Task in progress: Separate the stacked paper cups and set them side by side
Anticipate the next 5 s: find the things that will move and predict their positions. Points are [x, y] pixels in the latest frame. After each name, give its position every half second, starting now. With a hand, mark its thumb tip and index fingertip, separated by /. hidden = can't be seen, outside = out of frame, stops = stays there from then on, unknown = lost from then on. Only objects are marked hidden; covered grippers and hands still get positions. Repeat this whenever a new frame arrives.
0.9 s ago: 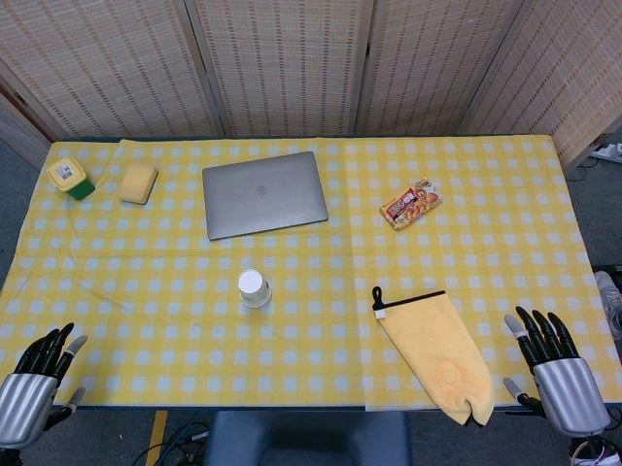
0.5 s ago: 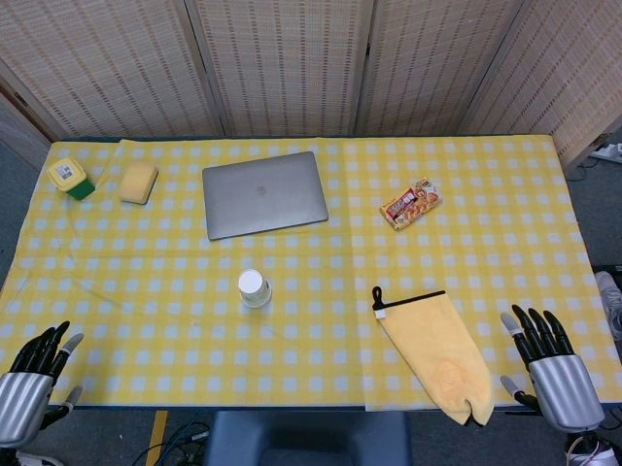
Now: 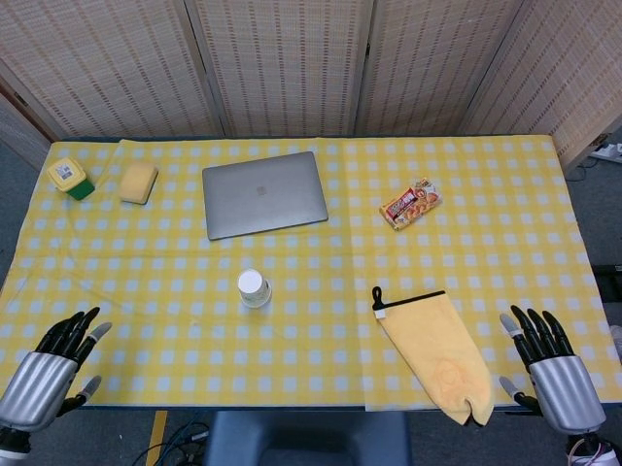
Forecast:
white paper cup: [254, 288] [254, 288] [254, 288] [254, 288] [254, 288] [254, 288] [254, 288] [254, 289] [258, 290] [260, 287] [244, 279]
left hand: [99, 378]/[110, 324] [153, 331]/[176, 290] [201, 319]/[226, 279] [238, 304]/[262, 264] [234, 298]/[259, 261] [235, 298]/[258, 264] [239, 298]/[259, 267] [242, 299]/[260, 272] [246, 300]/[263, 272] [250, 298]/[268, 268] [230, 290]/[247, 258]
right hand: [502, 379]/[502, 316] [502, 372]/[503, 309] [503, 371]/[504, 307] [505, 372]/[506, 307] [508, 369]/[511, 303] [510, 368]/[514, 302] [510, 369]/[514, 303] [511, 370]/[516, 305] stops

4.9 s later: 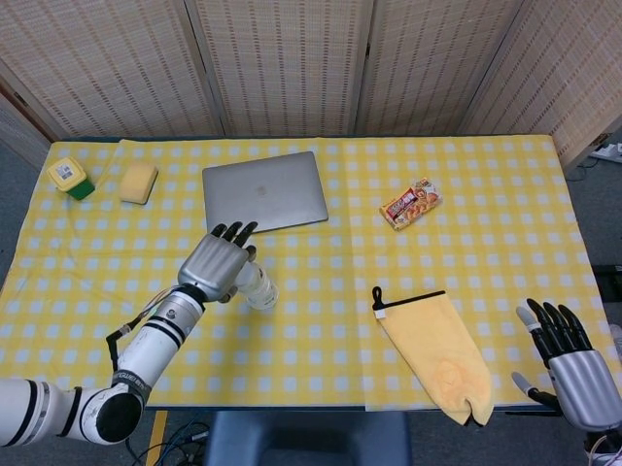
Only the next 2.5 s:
white paper cup: [250, 278] [220, 282] [216, 287] stops
left hand: [236, 289]/[253, 257] [206, 294]/[223, 262] [202, 298]/[218, 266] [200, 301]/[214, 270] [200, 304]/[219, 260] [156, 325]/[170, 268]
right hand: [513, 374]/[518, 309] [508, 375]/[511, 310] [508, 375]/[511, 311] [509, 376]/[512, 312] [510, 377]/[514, 312] [505, 380]/[506, 316]

